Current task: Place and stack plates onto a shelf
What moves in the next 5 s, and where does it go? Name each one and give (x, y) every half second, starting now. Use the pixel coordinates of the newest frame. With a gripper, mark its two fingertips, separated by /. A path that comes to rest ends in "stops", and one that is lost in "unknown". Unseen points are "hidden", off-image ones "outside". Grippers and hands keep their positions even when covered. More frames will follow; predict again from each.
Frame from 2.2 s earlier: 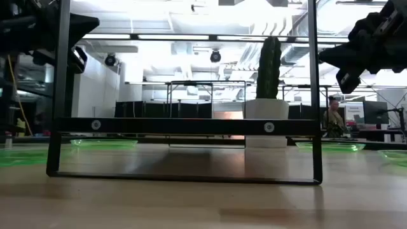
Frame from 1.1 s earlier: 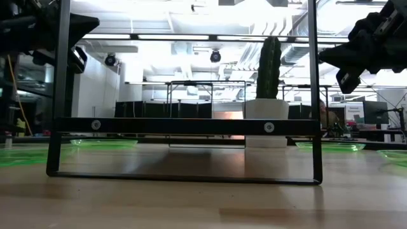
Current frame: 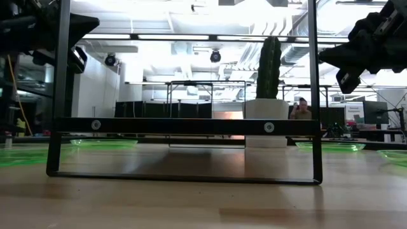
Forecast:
robot's right gripper: (319, 57)/(319, 57) (319, 57)/(319, 57) (317, 49)/(317, 49) (310, 26)/(310, 27) (314, 95)/(330, 102) (338, 133)/(358, 136) (341, 137)/(360, 139) (332, 146)/(350, 148) (354, 135)/(376, 135) (357, 145)/(379, 145) (344, 144)/(364, 146)

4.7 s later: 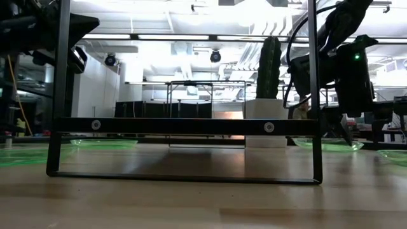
green translucent plate: (328, 144) (334, 146) (338, 146) (338, 146) (338, 146) (338, 146) (332, 146) (318, 148) (315, 148) stops
robot's right gripper: (353, 145)/(374, 145) (338, 144)/(357, 146) (340, 139)/(358, 141) (343, 142)/(363, 142) (335, 141)/(350, 142) (338, 143)/(339, 143) (328, 151)/(328, 151) (313, 153)/(313, 153) (338, 130)/(338, 130) (340, 142)/(355, 145) (338, 152)/(349, 156)

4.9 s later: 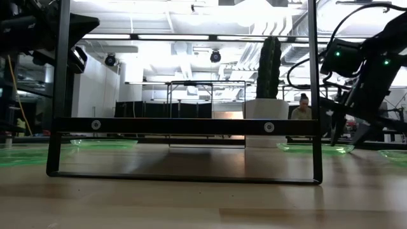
green translucent plate: (315, 148) (303, 148) (291, 148) (288, 148) (288, 148) (288, 148) (287, 144) (285, 141) (287, 109) (289, 80) hidden
robot's right gripper: (335, 150)/(349, 155) (330, 135)/(331, 135) (333, 110)/(334, 110) (316, 134)/(327, 141) (309, 141)/(321, 150) (306, 147)/(317, 155) (313, 153)/(313, 153) (311, 134)/(311, 134) (332, 97)/(332, 97) (277, 86)/(277, 86) (246, 113)/(246, 113)

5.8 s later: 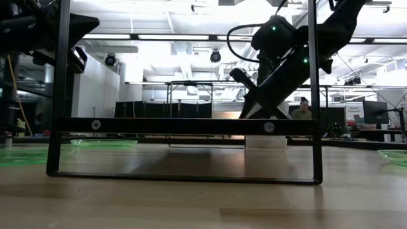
green translucent plate: (104, 144) (104, 144) (104, 144) (104, 144) (104, 144) (104, 144) (104, 144) (104, 144) (109, 140) (130, 111) (158, 66)
robot's left gripper: (100, 23)/(100, 23) (100, 23)/(100, 23) (100, 24)/(100, 24) (96, 2)/(96, 2) (123, 33)/(124, 27) (61, 128)/(76, 126) (60, 134)/(76, 131) (68, 144)/(84, 140) (83, 139)/(84, 139) (92, 104)/(92, 104) (133, 58)/(133, 58)
robot's right gripper: (237, 125)/(237, 125) (240, 118)/(249, 126) (275, 57)/(285, 70) outside/(270, 10) (261, 4)/(264, 21) (255, 17)/(260, 33) stops

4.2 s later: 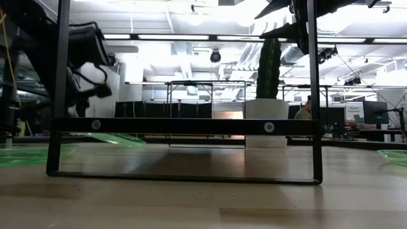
green translucent plate: (113, 137) (141, 93) (169, 65) (194, 103) (204, 115) stops
green translucent plate: (27, 155) (27, 155) (27, 155) (27, 155) (27, 155) (27, 155) (27, 155) (27, 155) (27, 155) (32, 155) (66, 139)
robot's left gripper: (84, 129)/(85, 129) (104, 79)/(104, 79) (148, 72)/(148, 72) (165, 104)/(165, 104) (168, 112)/(171, 110) (148, 79)/(154, 69) (84, 108)/(79, 103) (96, 139)/(85, 139) (81, 148)/(65, 147) (77, 160)/(63, 159) (86, 137)/(86, 137)
robot's right gripper: (255, 20)/(260, 36) (255, 20)/(260, 36) (255, 20)/(260, 36) (256, 24)/(261, 39) (256, 24)/(261, 39) (256, 24)/(261, 39) (256, 25)/(262, 40) (257, 29)/(263, 43) (258, 31)/(264, 45) stops

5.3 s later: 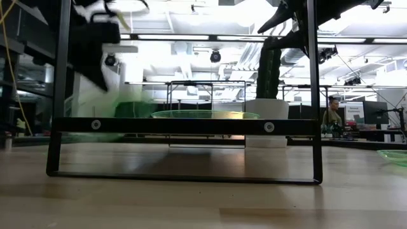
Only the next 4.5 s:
green translucent plate: (107, 116) (166, 85) (201, 101) (206, 110) (207, 114) hidden hidden hidden hidden hidden
green translucent plate: (401, 158) (401, 158) (401, 158) (401, 158) (401, 158) (401, 158) (401, 158) (396, 158) (385, 158) (369, 157)
robot's left gripper: (108, 93)/(108, 93) (139, 66)/(139, 66) (170, 104)/(170, 104) (175, 108)/(175, 108) (178, 104)/(183, 100) (183, 85)/(190, 78) outside outside stops
robot's right gripper: (259, 33)/(265, 48) (259, 34)/(265, 48) (259, 34)/(265, 48) (259, 35)/(265, 49) (259, 35)/(265, 49) (257, 29)/(263, 44) (285, 28)/(292, 49) outside outside (377, 152)/(378, 153)

